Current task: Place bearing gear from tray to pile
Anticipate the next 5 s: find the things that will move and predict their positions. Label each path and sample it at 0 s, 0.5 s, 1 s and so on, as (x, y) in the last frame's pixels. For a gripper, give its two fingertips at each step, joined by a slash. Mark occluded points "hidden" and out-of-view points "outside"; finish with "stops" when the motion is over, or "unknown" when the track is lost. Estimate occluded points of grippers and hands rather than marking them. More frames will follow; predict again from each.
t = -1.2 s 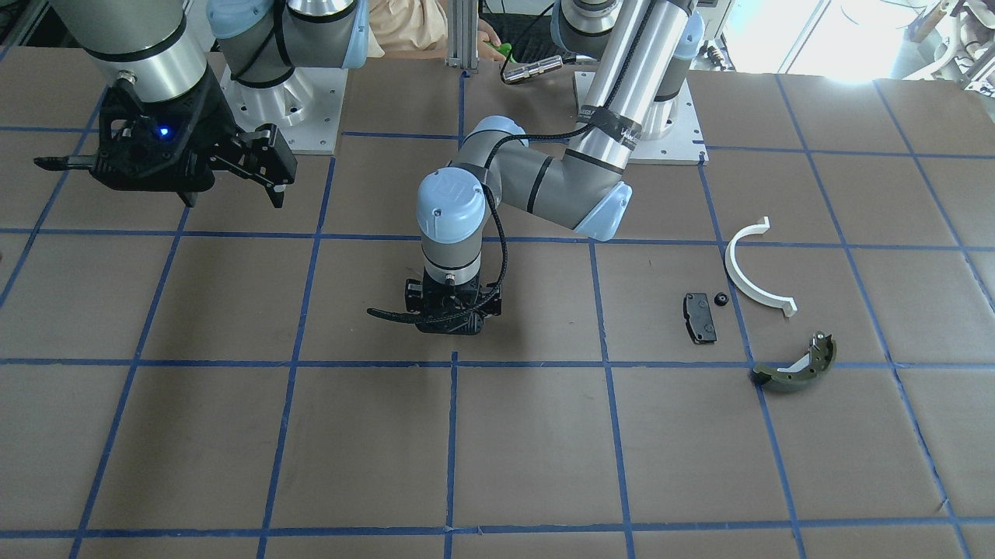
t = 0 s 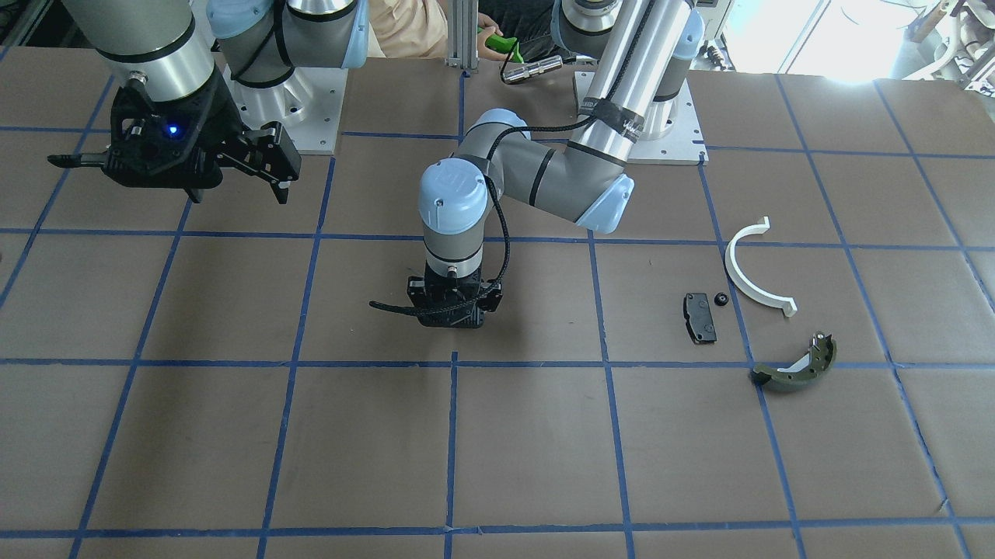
robot's left gripper: (474, 319)/(438, 318) (473, 319)/(440, 318) (466, 320)/(447, 319) (466, 319)/(453, 319) (514, 299)/(500, 298) (622, 287)/(609, 284) (702, 294)/(688, 292) (725, 315)/(712, 315) (737, 329)/(724, 329) (741, 330)/(727, 330) (761, 324)/(713, 324)

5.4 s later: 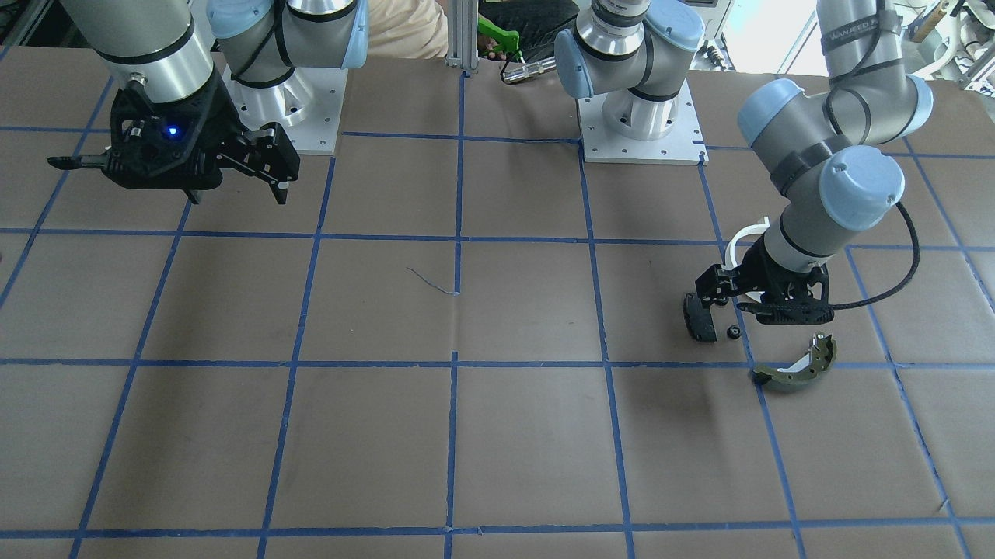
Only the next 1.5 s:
robot's left gripper: (760, 303)/(705, 304) (738, 227)/(672, 233) (693, 186)/(623, 192) (683, 187)/(613, 191)

